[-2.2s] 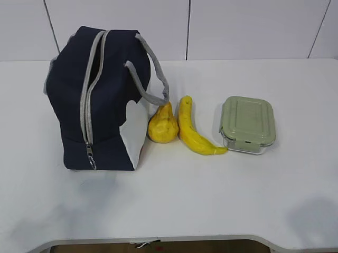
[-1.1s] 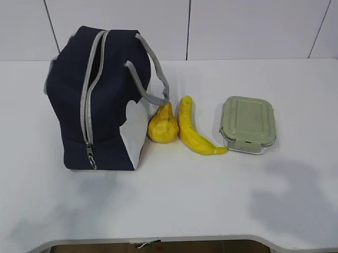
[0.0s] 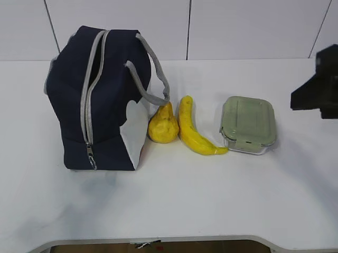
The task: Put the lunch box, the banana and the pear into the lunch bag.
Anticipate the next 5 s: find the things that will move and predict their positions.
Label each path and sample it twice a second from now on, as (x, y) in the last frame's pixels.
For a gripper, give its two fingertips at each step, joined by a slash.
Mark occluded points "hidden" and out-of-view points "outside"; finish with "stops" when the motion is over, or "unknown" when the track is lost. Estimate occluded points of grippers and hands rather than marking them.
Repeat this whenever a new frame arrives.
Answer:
robot's right gripper: (293, 103)/(320, 111) (295, 93)/(318, 101) (291, 93)/(303, 104) (287, 109)/(298, 120) (284, 99)/(302, 113) (268, 108)/(281, 122) (266, 112)/(280, 126) (259, 114)/(271, 130) (257, 112)/(268, 129) (257, 114)/(267, 129) (258, 117)/(267, 129)

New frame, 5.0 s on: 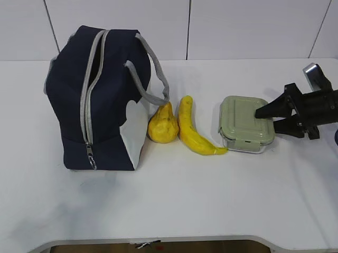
navy and white lunch bag: (99, 100) (99, 100) (99, 100) (99, 100) (99, 100) (99, 100) (99, 100) (99, 100) (97, 98) (93, 95) (98, 94)
lunch box with green lid: (246, 124) (246, 124) (245, 128) (243, 120) (222, 77) (193, 42) (152, 17) (126, 25) (106, 20) (102, 12) (118, 46)
robot's left gripper: outside outside outside outside outside outside (28, 55)/(43, 51) (59, 66)/(66, 64) (62, 52)/(63, 52) (62, 51)/(62, 50) (65, 48)/(66, 47)
robot's right gripper: (258, 117)/(267, 129) (258, 116)/(267, 128) (257, 118)/(264, 128) (256, 111)/(263, 122) (259, 58)/(265, 72) (201, 32)/(206, 49) outside/(177, 9) (135, 8)/(145, 25) (134, 30)/(143, 45) outside (131, 40)/(141, 51)

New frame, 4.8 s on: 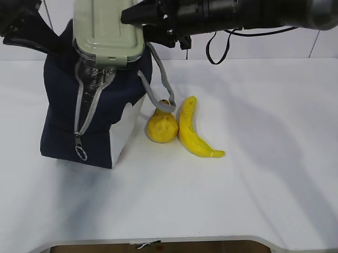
navy and white lunch bag: (94, 95) (102, 92) (100, 92) (98, 92) (97, 92) (98, 92) (99, 91) (96, 91) (93, 91) (90, 92) (89, 93)
lunch box with green lid: (109, 29) (131, 71) (124, 81) (118, 85) (114, 88) (111, 94) (109, 99) (104, 102) hidden hidden hidden
robot's left gripper: (62, 50)/(63, 50) (72, 40)/(73, 40) (82, 38)/(83, 38) (87, 43)/(87, 42) (88, 42)/(88, 42) (88, 42)/(88, 41) (83, 41)/(84, 41) (74, 41)/(75, 41) (66, 52)/(67, 52) (67, 54)/(67, 54) (67, 55)/(67, 54)
robot's right gripper: (126, 19)/(136, 33) (142, 62)/(154, 69) (120, 62)/(132, 72) (119, 74)/(129, 86) (120, 78)/(131, 90) (119, 77)/(132, 92) (123, 81)/(137, 92) (134, 65)/(151, 71) (179, 82)/(197, 78) (188, 95)/(207, 89) (191, 102)/(211, 97)

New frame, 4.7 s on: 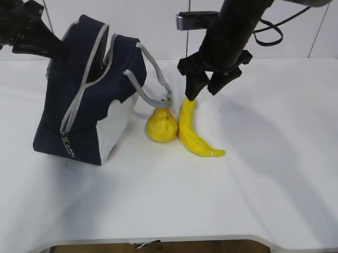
navy and white lunch bag: (89, 93) (89, 93) (89, 93) (89, 93) (89, 93) (89, 93) (89, 93) (89, 93) (91, 92) (93, 91) (95, 90)
yellow banana: (193, 133) (193, 133) (193, 133) (193, 133) (193, 133) (195, 133) (204, 122) (213, 84) (190, 58) (138, 66) (93, 71)
robot's left gripper: (67, 55)/(67, 54) (67, 55)/(67, 55) (67, 56)/(67, 55) (67, 57)/(68, 57) (67, 58)/(68, 57) (67, 57)/(68, 57) (67, 57)/(68, 57) (67, 56)/(68, 56) (73, 49)/(73, 49) (75, 47)/(75, 47) (75, 48)/(76, 47)
robot's right gripper: (190, 97)/(210, 92) (196, 117)/(216, 111) (187, 121)/(207, 116) (186, 138)/(205, 132) (185, 143)/(204, 137) (188, 146)/(201, 142) (188, 131)/(199, 128) (207, 97)/(219, 92) (163, 40)/(177, 42) (99, 52)/(112, 60) (85, 62)/(97, 70)

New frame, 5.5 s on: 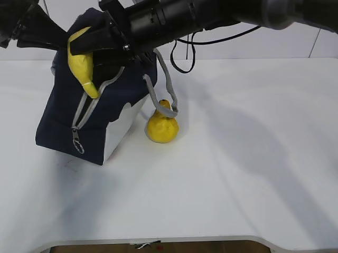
navy and white lunch bag: (95, 89) (95, 89) (96, 89) (96, 89) (90, 90) (84, 90) (82, 91) stops
yellow banana: (82, 63) (89, 61) (102, 70) (105, 82) hidden hidden hidden hidden hidden hidden hidden
robot's left gripper: (73, 46)/(74, 46) (73, 48)/(74, 48) (74, 48)/(74, 47) (75, 46)/(75, 46) (66, 45)/(66, 45) (43, 53)/(44, 53) (42, 52)/(43, 51) (41, 52)/(42, 52) (40, 54)/(41, 53) stops
robot's right gripper: (75, 49)/(86, 60) (83, 50)/(94, 59) (97, 67)/(109, 72) (93, 74)/(113, 83) (101, 57)/(123, 62) (157, 28)/(181, 24) (178, 93)/(199, 86) (167, 113)/(187, 107) (157, 108)/(176, 100) (155, 108)/(173, 100) (152, 112)/(170, 104)

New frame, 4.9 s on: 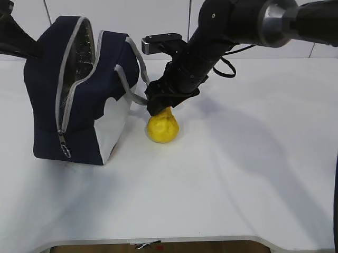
navy and white lunch bag: (80, 91) (80, 91) (80, 91) (80, 91) (82, 91) (86, 89) stops
yellow pear: (162, 125) (162, 125) (166, 126) (183, 114) (137, 51) (92, 33) (96, 54) hidden hidden hidden (116, 83)
robot's left gripper: (39, 55)/(40, 54) (39, 55)/(40, 54) (39, 55)/(40, 54) (39, 54)/(40, 53) (39, 53)/(40, 53) (47, 47)/(48, 47) stops
robot's right gripper: (152, 111)/(170, 104) (155, 113)/(167, 108) (159, 112)/(169, 108) (175, 102)/(186, 98) (125, 9)/(139, 13) (98, 21)/(110, 26) (95, 34)/(115, 42) (103, 25)/(123, 32) (136, 46)/(155, 49) (129, 59)/(147, 65) (138, 69)/(140, 70)

